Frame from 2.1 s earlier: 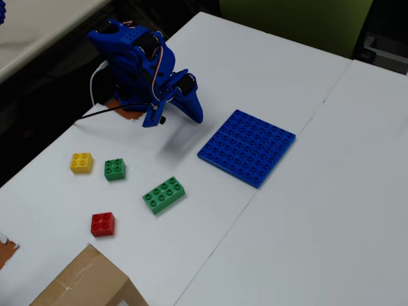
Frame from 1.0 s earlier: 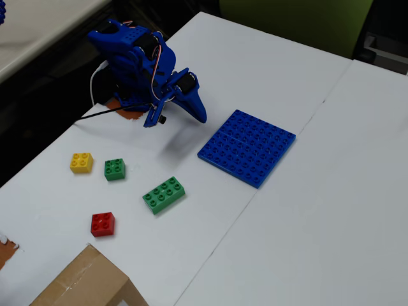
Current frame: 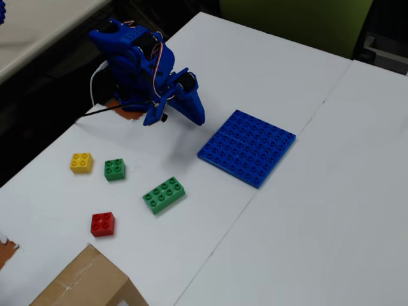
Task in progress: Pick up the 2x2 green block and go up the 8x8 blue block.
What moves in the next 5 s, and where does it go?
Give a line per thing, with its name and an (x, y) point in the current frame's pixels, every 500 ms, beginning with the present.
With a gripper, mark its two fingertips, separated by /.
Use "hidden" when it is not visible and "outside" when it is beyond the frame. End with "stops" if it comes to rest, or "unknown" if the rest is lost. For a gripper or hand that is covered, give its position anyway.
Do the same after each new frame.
green 2x2 block: (115, 170) (115, 170) (115, 170) (115, 170) (115, 170) (115, 170) (115, 170) (115, 170) hidden (211, 97) (239, 96)
blue robot gripper: (200, 125)/(203, 122) (165, 131)/(170, 129) (131, 138)/(136, 135) (105, 152)/(134, 142) (103, 172)/(129, 160) (104, 174)/(131, 160) (106, 174)/(126, 162) (116, 162)/(132, 153) (152, 129)/(166, 118) (201, 105)/(212, 91) (229, 104)/(240, 90)

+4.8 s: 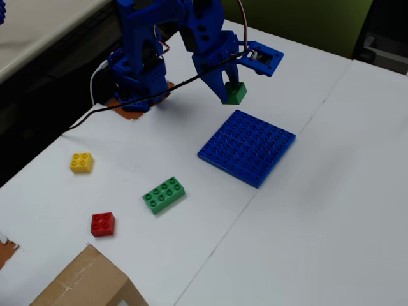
green 2x2 block: (235, 93) (245, 101) (246, 101) (246, 101) (245, 101) (242, 100) stops
blue robot gripper: (225, 101)/(235, 87) (235, 109)/(246, 95) (236, 109)/(246, 95) (236, 110)/(247, 96) (234, 110)/(245, 95) (232, 109)/(243, 94) stops

